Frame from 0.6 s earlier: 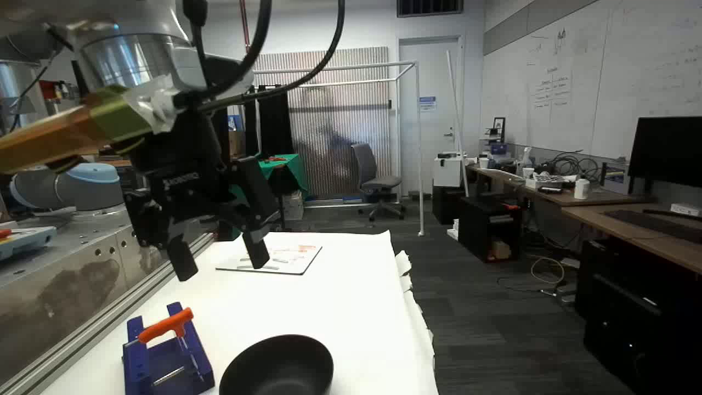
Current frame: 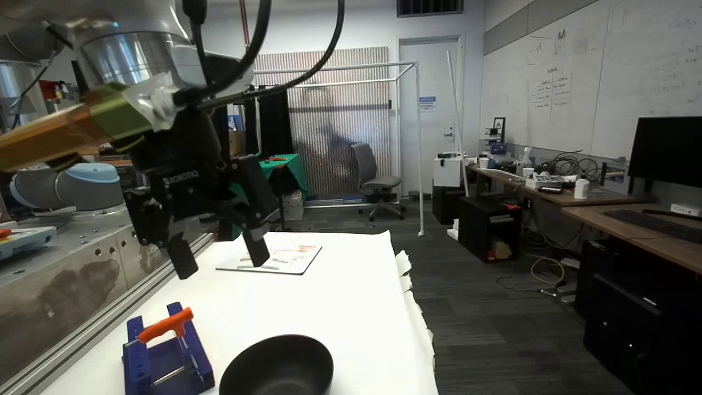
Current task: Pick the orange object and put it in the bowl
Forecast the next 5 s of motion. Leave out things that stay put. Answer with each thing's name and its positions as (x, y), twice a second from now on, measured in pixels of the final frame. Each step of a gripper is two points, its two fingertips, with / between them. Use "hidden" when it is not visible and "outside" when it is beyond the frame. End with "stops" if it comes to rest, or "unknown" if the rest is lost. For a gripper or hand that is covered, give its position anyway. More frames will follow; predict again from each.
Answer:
orange T-handle hex key: (171, 331) (171, 331) (171, 331) (171, 331) (171, 331) (157, 313) (134, 283) (125, 267) (175, 305) (225, 344) (248, 364)
gripper: (261, 264)/(193, 276) (213, 294)/(164, 290) (160, 289)/(130, 282) (174, 304)/(150, 294) (196, 326)/(180, 317) (187, 325)/(182, 322) (164, 287)/(158, 285) (145, 238)/(141, 239) (240, 281)/(236, 284) (264, 331)/(259, 333) (268, 312)/(253, 321)

